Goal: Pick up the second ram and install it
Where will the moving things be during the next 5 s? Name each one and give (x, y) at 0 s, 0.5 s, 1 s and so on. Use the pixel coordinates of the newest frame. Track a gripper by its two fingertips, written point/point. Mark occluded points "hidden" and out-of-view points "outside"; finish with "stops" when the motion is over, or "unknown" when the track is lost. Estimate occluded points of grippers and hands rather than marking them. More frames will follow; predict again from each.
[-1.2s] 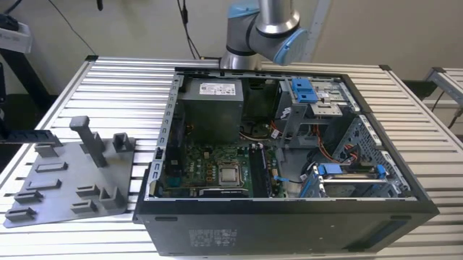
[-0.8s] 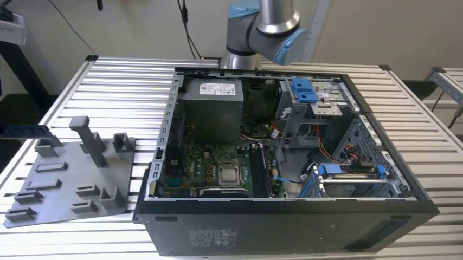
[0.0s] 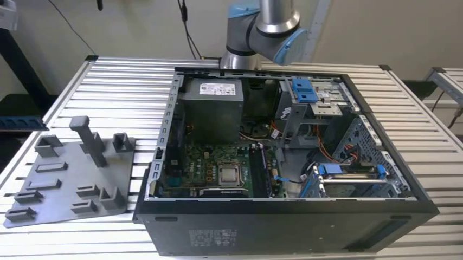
blue RAM stick: (0, 123) (0, 121) (0, 119) (0, 117) (0, 114) (4, 113) (11, 113) (18, 113) (25, 113) (34, 113) (47, 113)
gripper: outside outside outside outside outside outside outside (6, 117)/(4, 119) (18, 117)/(16, 119) (30, 117)/(29, 119) (43, 116)/(42, 119)

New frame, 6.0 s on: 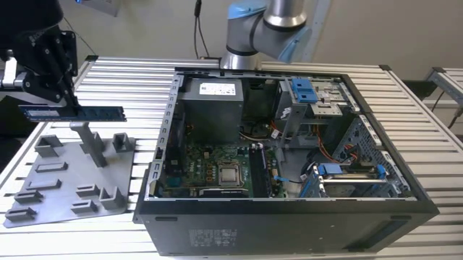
blue RAM stick: (73, 113) (87, 114) (101, 114) (115, 114) (129, 114) (144, 114) (159, 114) (174, 114) (188, 114) (203, 114) (218, 115)
gripper: (71, 116)/(70, 118) (85, 116)/(84, 118) (100, 116)/(99, 118) (114, 115)/(113, 117) (128, 115)/(128, 117) (142, 115)/(142, 117) (158, 115)/(157, 117) (173, 115)/(172, 117) (187, 115)/(187, 117) (202, 115)/(203, 117) (218, 114)/(218, 116)

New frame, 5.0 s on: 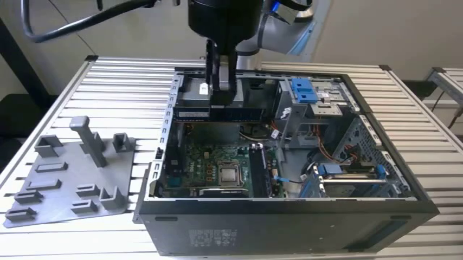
blue RAM stick: (218, 115) (235, 115) (250, 115) (265, 115) (279, 115) (286, 115) (289, 115) (291, 115) stops
gripper: (218, 114)/(218, 116) (233, 114)/(234, 116) (249, 114)/(249, 116) (264, 114)/(265, 116) (278, 114)/(279, 115) (283, 113)/(284, 115) (284, 113)/(285, 115) (287, 113)/(287, 115) (290, 113)/(291, 115) stops

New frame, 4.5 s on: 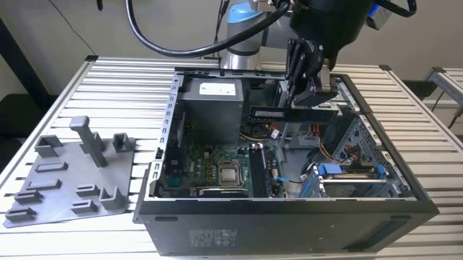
blue RAM stick: (294, 115) (293, 113) (291, 109) (289, 104) (286, 99) (283, 93) (281, 88) (279, 84) stops
gripper: (290, 113)/(291, 115) (289, 111)/(290, 113) (288, 107)/(288, 109) (285, 101)/(285, 103) (282, 96)/(283, 98) (280, 90)/(280, 91) (277, 85)/(277, 86) stops

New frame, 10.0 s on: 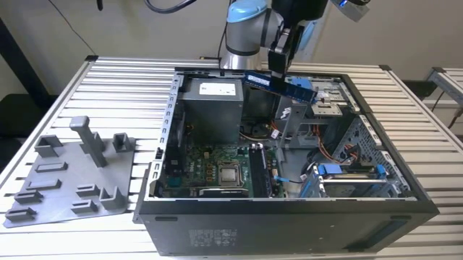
blue RAM stick: (279, 86) (280, 88) (281, 91) (283, 95) stops

